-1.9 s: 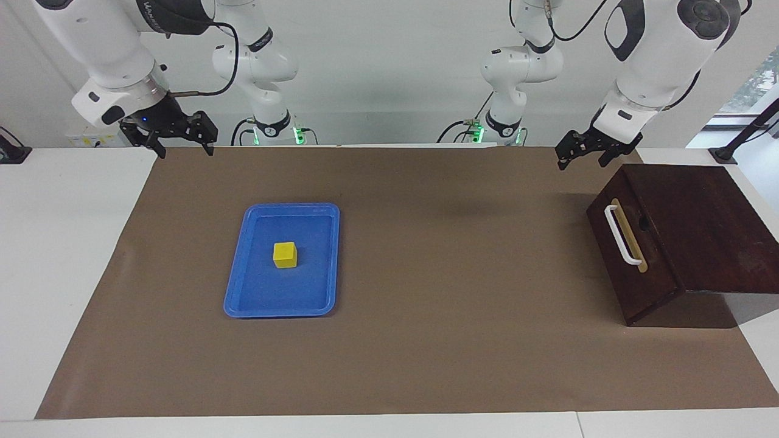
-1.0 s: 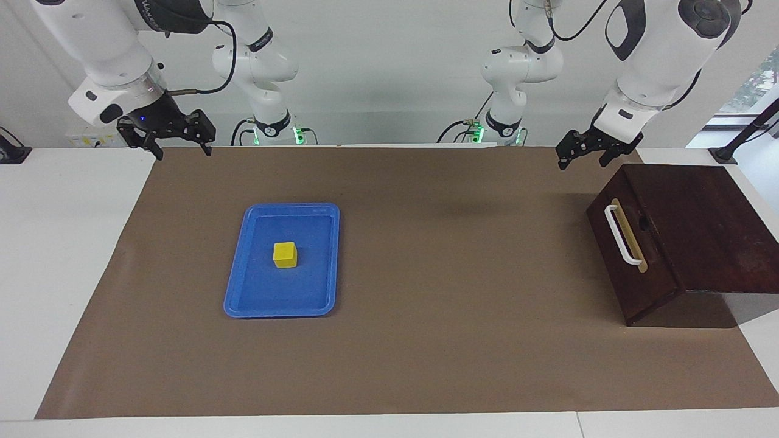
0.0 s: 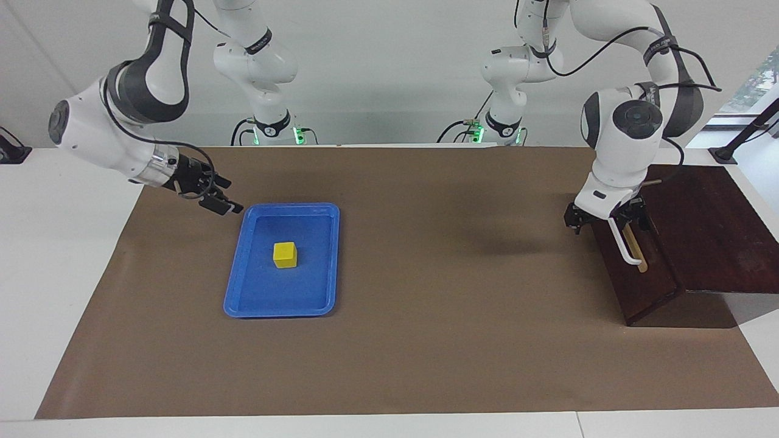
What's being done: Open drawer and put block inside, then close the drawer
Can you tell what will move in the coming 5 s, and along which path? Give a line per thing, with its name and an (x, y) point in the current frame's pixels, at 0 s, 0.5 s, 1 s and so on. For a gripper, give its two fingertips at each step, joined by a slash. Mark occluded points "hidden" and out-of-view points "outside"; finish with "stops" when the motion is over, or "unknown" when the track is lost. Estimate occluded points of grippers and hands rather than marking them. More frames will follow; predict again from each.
yellow block: (285, 254) (285, 254) (285, 254) (285, 254) (285, 254) (285, 254) (285, 255) (283, 261) (311, 240) (378, 221) (434, 211)
wooden drawer with white handle: (679, 235) (679, 235) (678, 235) (667, 235) (641, 235) (633, 236) stops
robot's left gripper: (579, 232)/(620, 227) (590, 242)/(631, 240) (584, 242)/(624, 240) (570, 242)/(610, 242) (545, 235)/(582, 238) (538, 233)/(575, 236) (533, 232)/(570, 234) (531, 226)/(571, 226) (529, 208)/(569, 202) (505, 206)/(527, 181) (490, 212)/(494, 181)
robot's right gripper: (230, 187)/(241, 210) (257, 212)/(260, 239) (263, 234)/(265, 263) (273, 241)/(274, 270) (276, 243)/(277, 272) (278, 243)/(280, 272) (279, 246)/(281, 270) (279, 253)/(279, 271) (296, 235)/(296, 255) (372, 206)/(373, 227) (429, 200)/(431, 220)

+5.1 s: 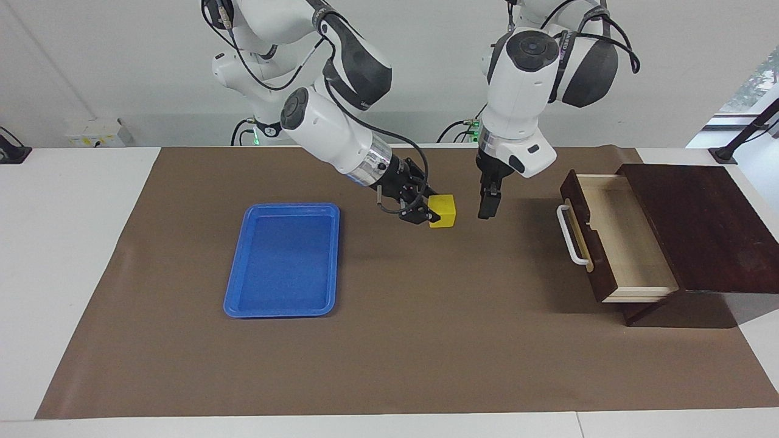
yellow block: (442, 211) (448, 213) (449, 212) (448, 212) (447, 212) (446, 212) (445, 212) (444, 214) (442, 215) (468, 217) (529, 217)
robot's left gripper: (485, 216)/(486, 184) (479, 227)/(473, 193) (471, 226)/(464, 193) (466, 226)/(459, 194) (463, 228)/(455, 195) (461, 229)/(454, 197) (458, 227)/(454, 203) (455, 225)/(451, 206) (453, 226)/(449, 207) (463, 227)/(460, 208) (546, 230)/(542, 209)
robot's right gripper: (434, 199)/(436, 219) (442, 202)/(444, 220) (442, 200)/(444, 219) (441, 201)/(443, 219) (441, 201)/(443, 219) (441, 201)/(442, 219) (441, 201)/(442, 220) (439, 203)/(440, 221) (437, 195)/(437, 225) (401, 205)/(396, 241) (308, 217)/(312, 249)

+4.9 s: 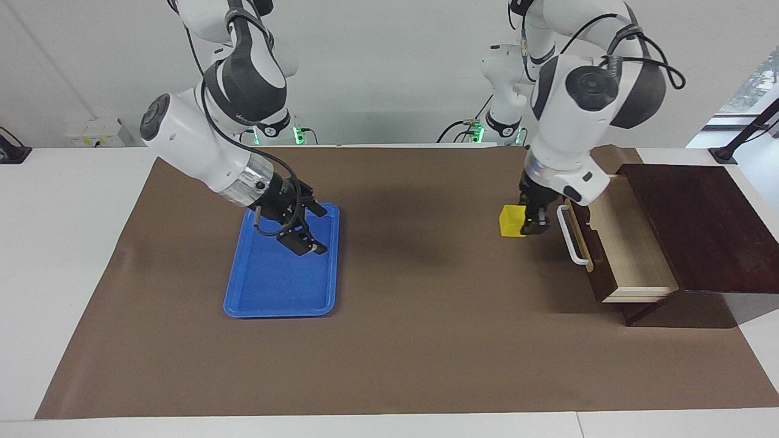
yellow block: (512, 220) (603, 203) (617, 220) (611, 228) (606, 230) (604, 229) (604, 229) (605, 229) (612, 229) (639, 229) hidden
wooden drawer with white handle: (628, 236) (628, 236) (628, 236) (628, 236) (628, 236) (628, 236) (628, 236) (628, 236) (636, 236) (665, 236) (680, 235)
robot's left gripper: (526, 232)/(522, 212) (621, 212)/(615, 192) (631, 232)/(625, 213) (624, 242)/(618, 224) (615, 240)/(610, 222) (615, 240)/(608, 216) (628, 228)/(617, 196) (570, 236)/(567, 205) (580, 242)/(577, 212) (617, 244)/(611, 213) (638, 243)/(631, 212)
robot's right gripper: (324, 216)/(324, 250) (242, 214)/(269, 230) (188, 187)/(230, 188) (174, 152)/(218, 150) (178, 158)/(221, 156) stops

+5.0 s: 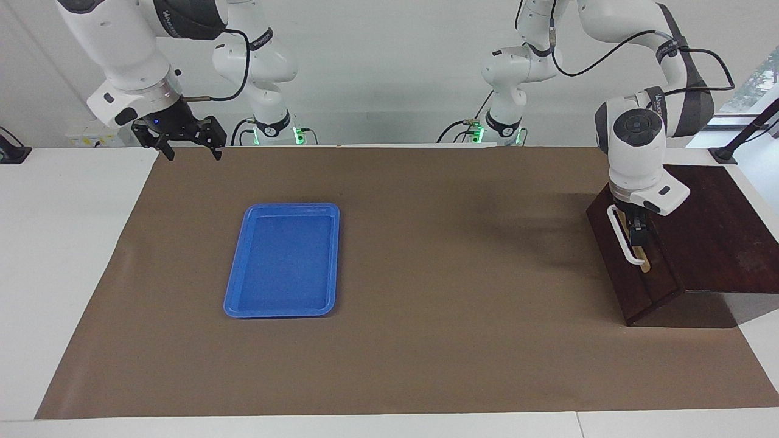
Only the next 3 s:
robot's left gripper: (638, 243)/(631, 212) (618, 243)/(614, 212) (592, 215)/(596, 186) (589, 186)/(614, 166) (588, 171)/(624, 164) (568, 169)/(606, 165) (566, 165)/(606, 165)

